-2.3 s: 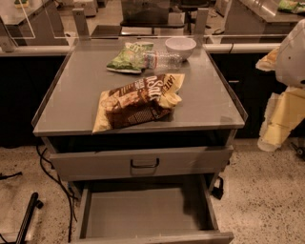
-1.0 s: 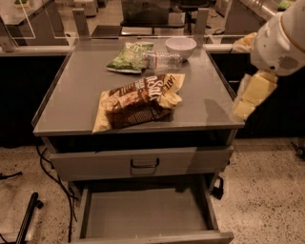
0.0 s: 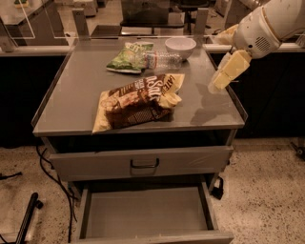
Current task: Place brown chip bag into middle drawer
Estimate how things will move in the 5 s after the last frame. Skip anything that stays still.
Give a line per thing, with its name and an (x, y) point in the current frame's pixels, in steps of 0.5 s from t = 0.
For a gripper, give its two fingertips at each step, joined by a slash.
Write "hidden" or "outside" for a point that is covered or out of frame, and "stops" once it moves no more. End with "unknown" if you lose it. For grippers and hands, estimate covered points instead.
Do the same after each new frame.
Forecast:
brown chip bag: (138, 102) (138, 102) (138, 102) (138, 102) (138, 102) (138, 102) (137, 103) (136, 104) (134, 104) (133, 102) (132, 99)
yellow-fingered robot gripper: (213, 91)/(216, 39) (206, 91)/(208, 39) (191, 95)/(194, 43) (176, 101)/(178, 50) (164, 106)/(166, 57) (158, 110)/(157, 60) (154, 114)/(153, 66) (153, 118)/(152, 72) (152, 121)/(151, 78) (148, 115)/(150, 86) (147, 109)/(150, 91)

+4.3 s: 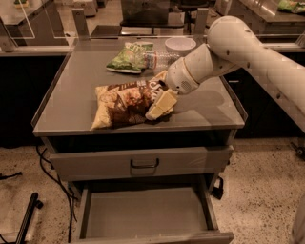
brown chip bag: (133, 103) (132, 100) (134, 98) (138, 98) (143, 99) (147, 101) (151, 113) (154, 131) (157, 160) (160, 165) (162, 177)
yellow-fingered robot gripper: (149, 117)/(150, 84) (147, 111)/(150, 89) (150, 107)/(153, 90) (155, 104)/(158, 90) (162, 105)/(164, 90) (166, 107)/(168, 92) (172, 119)/(174, 101) (176, 139)/(178, 119) (180, 168)/(181, 148) (181, 174)/(183, 154) (182, 188)/(183, 169)

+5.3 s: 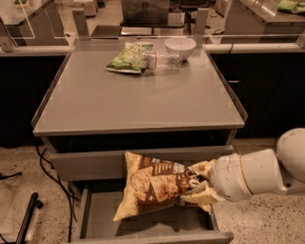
brown chip bag: (164, 185) (167, 197) (167, 207) (169, 212) (172, 217) (170, 216) (167, 213) (163, 210) (158, 209) (155, 208) (154, 208)
yellow-fingered robot gripper: (182, 197)/(183, 179) (184, 210)/(185, 191) (183, 218)/(184, 200) (184, 223)/(184, 206) (184, 228)/(185, 211) (183, 225)/(183, 210) (179, 221)/(180, 206) (174, 218)/(176, 203) (169, 216)/(170, 203) (165, 215)/(167, 202) (164, 215)/(166, 201)

